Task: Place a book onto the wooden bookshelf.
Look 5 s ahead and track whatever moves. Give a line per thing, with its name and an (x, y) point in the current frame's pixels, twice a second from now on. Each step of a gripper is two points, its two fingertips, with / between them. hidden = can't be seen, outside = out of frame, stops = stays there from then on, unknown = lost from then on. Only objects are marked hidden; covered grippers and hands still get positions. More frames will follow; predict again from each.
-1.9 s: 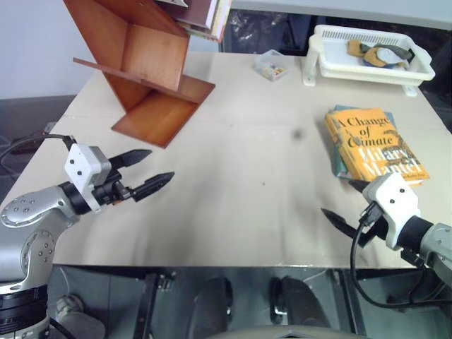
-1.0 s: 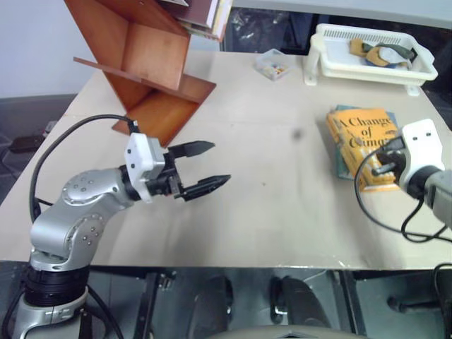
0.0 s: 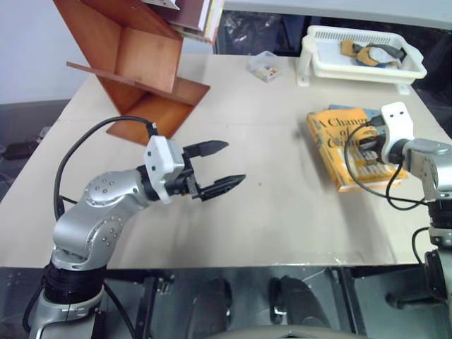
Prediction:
orange book: (355, 147) (347, 147) (351, 148) (353, 148) (355, 148) (357, 148) (357, 148) (357, 148) (355, 148) (346, 145) (329, 141)
teal book: (363, 143) (365, 144) (372, 144) (374, 144) (376, 145) (377, 145) (377, 145) (377, 145) (376, 144) (367, 142) (354, 140)
left gripper: (229, 144)/(246, 175) (228, 145)/(247, 173) (249, 149)/(268, 161) (277, 150)/(292, 153) (305, 152)/(317, 146) (322, 151)/(330, 142) (316, 147)/(322, 143) (284, 133)/(294, 140) (258, 128)/(265, 167) (255, 134)/(263, 176) (245, 135)/(255, 176)
right gripper: (358, 147)/(359, 141) (350, 147)/(351, 141) (355, 136)/(355, 131) (351, 153)/(367, 144) (347, 171)/(380, 157) (341, 182)/(386, 165) (371, 162)/(408, 149) (415, 134)/(418, 128) (419, 141)/(421, 135) (405, 152)/(407, 147) (387, 155)/(388, 149)

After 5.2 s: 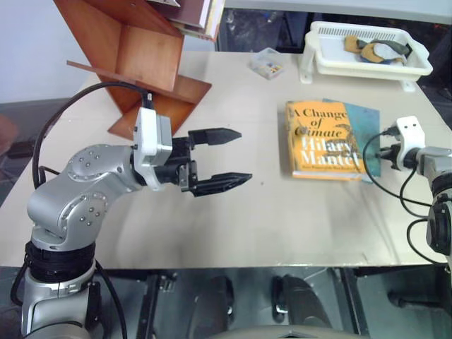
orange book: (323, 139) (320, 138) (323, 137) (333, 141) (336, 140) (337, 140) (333, 135) (324, 123) (315, 111) (277, 85) (219, 70)
left gripper: (242, 135)/(252, 175) (240, 140)/(251, 171) (234, 144)/(246, 174) (236, 143)/(250, 170) (264, 146)/(277, 160) (307, 153)/(316, 149) (322, 150)/(329, 139) (307, 139)/(312, 130) (292, 129)/(296, 120) (249, 102)/(253, 91) (189, 79)/(192, 65)
right gripper: (379, 156)/(381, 150) (359, 128)/(357, 124) (323, 157)/(327, 153) (338, 155)/(341, 151) (333, 156)/(346, 147) (317, 162)/(346, 144) (313, 162)/(348, 145) (317, 166)/(353, 149) (320, 170)/(357, 152) (313, 165)/(348, 143) (298, 154)/(330, 125)

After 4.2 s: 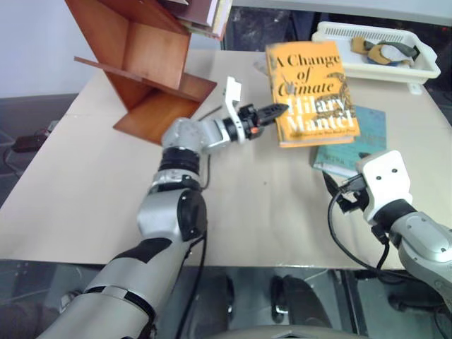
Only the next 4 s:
orange book: (311, 94) (254, 79) (196, 64) (140, 56) (124, 63) stops
teal book: (352, 140) (352, 140) (352, 140) (350, 139) (343, 140) stops
left gripper: (285, 115)/(289, 107) (225, 92)/(229, 81) (165, 70)/(168, 55) (106, 56)/(112, 41) (78, 55)/(81, 36) (109, 60)/(114, 46) (155, 67)/(164, 60) (196, 81)/(207, 81) (209, 112)/(230, 124)
right gripper: (322, 171)/(359, 153) (307, 161)/(341, 135) (292, 150)/(323, 117) (280, 141)/(309, 102) (273, 141)/(302, 100) (276, 140)/(305, 100) (280, 138)/(311, 100) (283, 144)/(313, 107) (286, 168)/(312, 133)

